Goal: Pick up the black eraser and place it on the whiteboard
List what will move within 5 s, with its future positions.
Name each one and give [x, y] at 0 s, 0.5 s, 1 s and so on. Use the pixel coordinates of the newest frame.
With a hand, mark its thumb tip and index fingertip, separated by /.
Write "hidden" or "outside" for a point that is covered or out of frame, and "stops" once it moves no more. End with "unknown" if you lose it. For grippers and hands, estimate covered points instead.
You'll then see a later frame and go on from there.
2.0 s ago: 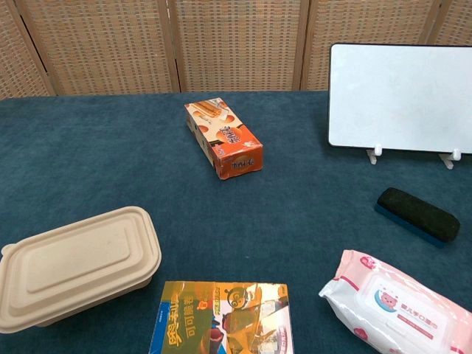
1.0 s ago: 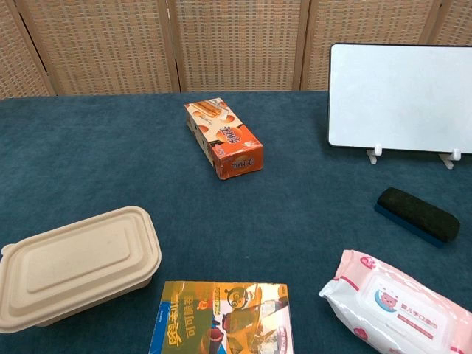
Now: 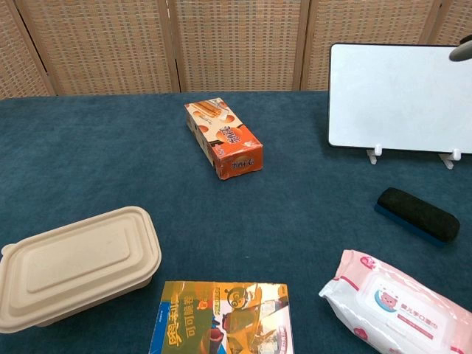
right robot hand: [471, 153]/[451, 57] [430, 196]/[386, 101] [400, 210]/[365, 123] [396, 216]/[366, 139] [400, 219]/[376, 149] [404, 218]/[388, 154] [410, 218]/[400, 157] [412, 223]/[403, 164] [412, 229]/[403, 173] [414, 232]/[405, 179] [414, 234]/[406, 184]

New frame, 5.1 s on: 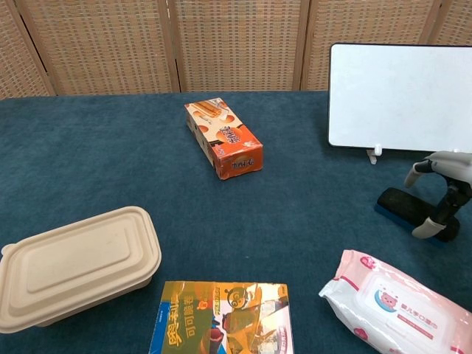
black eraser with blue base: [417, 216] [417, 216] [417, 216] [418, 217] [417, 218] [413, 208] [404, 180] [391, 142] [371, 101] [370, 65] [386, 55]
right robot hand: [414, 234]/[406, 184] [420, 238]/[412, 193] [419, 238]/[413, 197] [418, 237]/[414, 199] [416, 235]/[415, 199] [412, 224]/[412, 187] [402, 196]/[404, 159] [388, 158]/[394, 122] [365, 117]/[376, 82] [362, 81]/[379, 48] [374, 70]/[398, 42]

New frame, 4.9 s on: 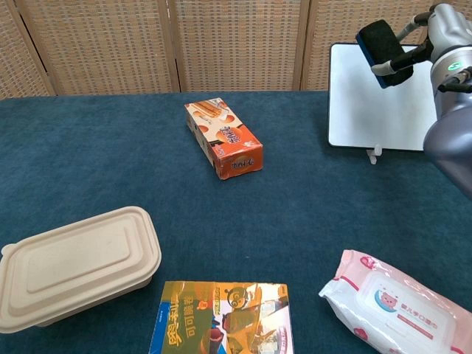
black eraser with blue base: [384, 54] [395, 62] [396, 74] [401, 78] [403, 84] [404, 89] [404, 92] [404, 95] [402, 97] stops
right robot hand: [373, 69]/[396, 41] [383, 76]/[407, 49] [384, 86]/[408, 63] [388, 90]/[413, 69] [391, 94]/[415, 74] [392, 99]/[415, 79] [392, 103]/[416, 82] [392, 106]/[415, 85] stops

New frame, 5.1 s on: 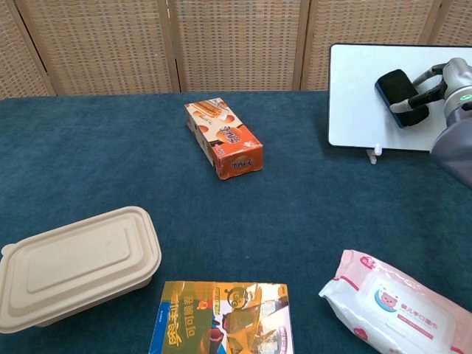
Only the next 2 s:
right robot hand: [392, 108]/[412, 85] [400, 93]/[445, 36] [412, 74]/[457, 4] outside outside

